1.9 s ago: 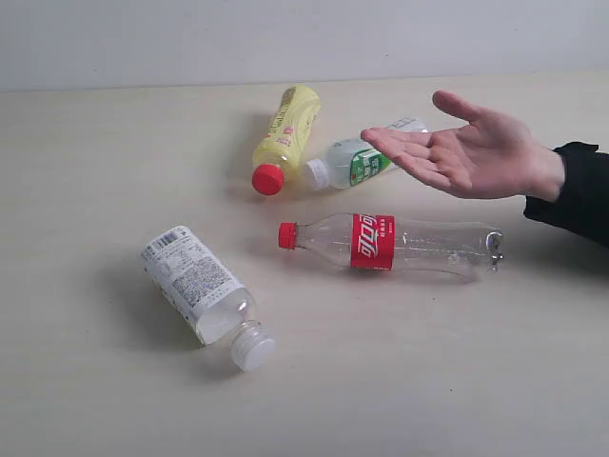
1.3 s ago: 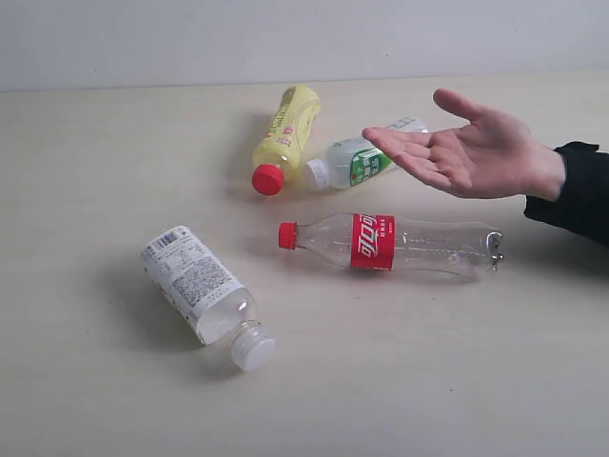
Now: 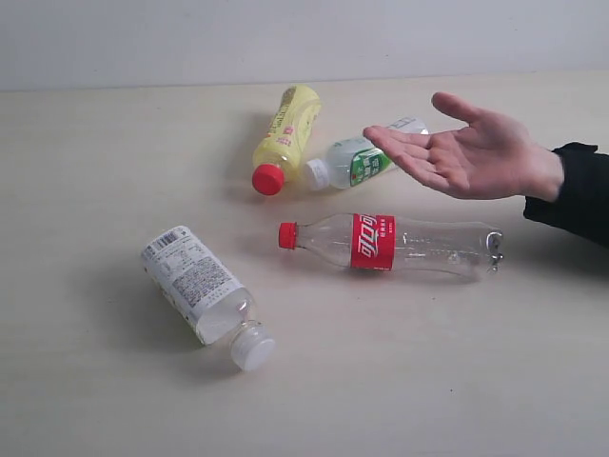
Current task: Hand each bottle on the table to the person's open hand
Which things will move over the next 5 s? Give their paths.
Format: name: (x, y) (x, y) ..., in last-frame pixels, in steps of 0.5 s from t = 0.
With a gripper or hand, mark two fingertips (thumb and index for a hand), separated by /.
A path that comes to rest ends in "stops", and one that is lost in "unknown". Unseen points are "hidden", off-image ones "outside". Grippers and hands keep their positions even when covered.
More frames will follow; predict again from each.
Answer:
clear bottle with white label: (203, 292) (203, 292) (203, 292) (203, 292) (203, 292) (202, 292) (214, 291) (234, 292) (324, 232) (414, 173) (467, 138)
person's hand: (434, 99)/(364, 131) (434, 101)/(364, 131) (432, 103)/(364, 131) (432, 105)/(366, 132) (434, 106)/(367, 132) (434, 109)/(370, 131) (435, 111)/(371, 132) (436, 111)/(374, 131) (448, 107)/(381, 124) (459, 102)/(387, 117) (466, 100)/(391, 114)
robot's right gripper: outside outside (558, 90)/(559, 90) (304, 185)/(321, 172) (201, 279)/(252, 232) (172, 282)/(225, 238) (179, 310)/(230, 267) (186, 326)/(228, 287) (229, 139)/(284, 108) (417, 114)/(477, 102) (416, 149)/(474, 138)

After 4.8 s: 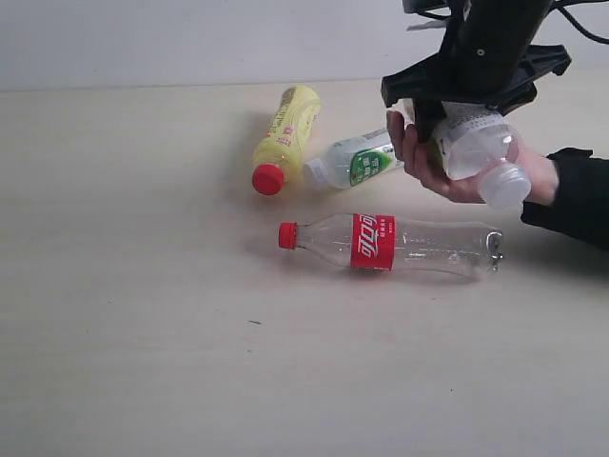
clear bottle with white label: (468, 137) (464, 139) (460, 141) (466, 136) (514, 104) hidden hidden hidden hidden hidden hidden
person's hand: (466, 100)/(391, 113) (465, 101)/(390, 115) (463, 102)/(390, 117) (470, 92)/(396, 115) (515, 39)/(428, 95) outside outside outside outside outside (571, 0)/(478, 0)
robot's right gripper: (418, 141)/(476, 130) (416, 150)/(473, 140) (410, 147)/(489, 132) (497, 14)/(544, 5) outside outside outside outside outside outside outside

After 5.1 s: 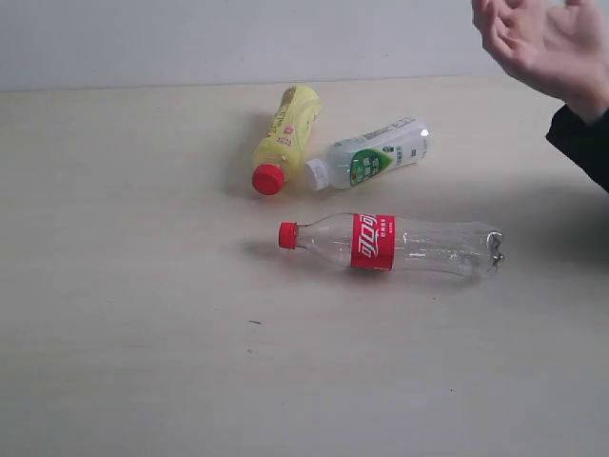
clear cola bottle with red label: (394, 244) (394, 244) (394, 244) (394, 244) (394, 244) (394, 244) (395, 242) (395, 244) (400, 242) (434, 179) (455, 131)
person's hand: (571, 0)/(478, 0) (506, 37)/(419, 51) (441, 74)/(360, 102) (432, 75)/(357, 109) (431, 78)/(356, 114) (428, 81)/(356, 117) (425, 87)/(357, 120) (417, 99)/(360, 131) (411, 110)/(362, 141) (414, 109)/(361, 141) (421, 106)/(360, 140)
robot's right gripper: outside (552, 62)/(552, 62) (475, 202)/(475, 202) (428, 275)/(441, 224) (412, 251)/(423, 198) (403, 262)/(414, 204) (402, 279)/(412, 223) (401, 292)/(413, 238) (397, 299)/(412, 271) (420, 142)/(461, 125) (422, 176)/(460, 166)

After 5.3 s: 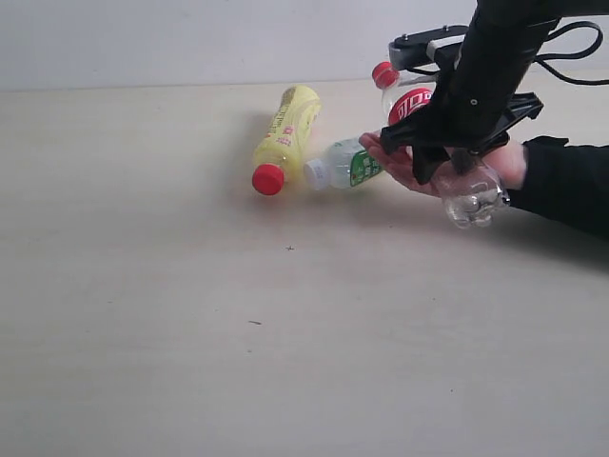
person's hand: (423, 105)/(361, 139) (428, 103)/(364, 136) (431, 103)/(364, 134) (435, 103)/(364, 134) (439, 103)/(367, 132) outside outside outside outside outside outside
robot's right gripper: (416, 184)/(453, 174) (406, 183)/(456, 170) (404, 182)/(456, 169) (403, 172)/(455, 158) (433, 40)/(488, 24) (534, 66)/(534, 66) outside outside outside stops

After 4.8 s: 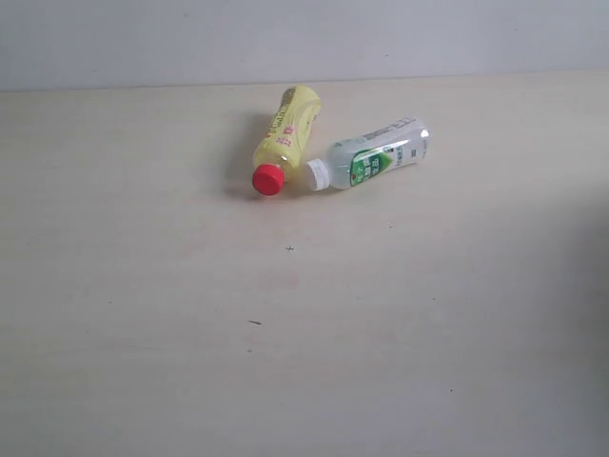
person's hand: outside outside outside (422, 101)/(353, 149) (418, 118)/(348, 171) (417, 120)/(349, 175) (417, 119)/(349, 172) stops
robot's left gripper: outside outside outside outside outside outside outside outside (311, 89)/(312, 89) (342, 111)/(356, 133) (343, 113)/(367, 149)

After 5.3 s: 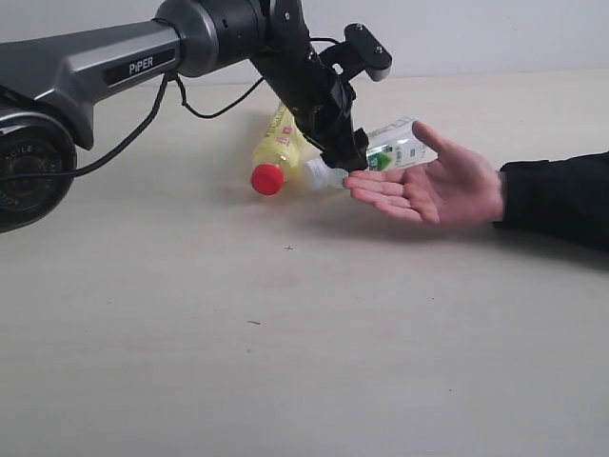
white bottle with green label: (369, 156) (369, 156) (371, 158) (373, 162) (375, 165) (377, 166) (377, 134) (373, 93) (383, 97) (424, 134) (430, 152)
person's hand: (415, 124)/(349, 174) (414, 126)/(349, 177) (412, 129)/(349, 183) (410, 134)/(349, 191) (408, 136)/(349, 195) (407, 134)/(349, 196) (405, 138)/(348, 194) (399, 150)/(346, 192) (405, 149)/(349, 179) (408, 147)/(351, 174) (409, 146)/(351, 173)
robot's left gripper: (341, 133)/(363, 169) (344, 132)/(366, 168) (342, 151)/(363, 186) (340, 159)/(362, 197) (338, 171)/(358, 204) (339, 171)/(358, 204) (343, 146)/(364, 180) (333, 111)/(368, 137) (345, 120)/(392, 160) (382, 141)/(442, 176) (374, 198)/(439, 222)

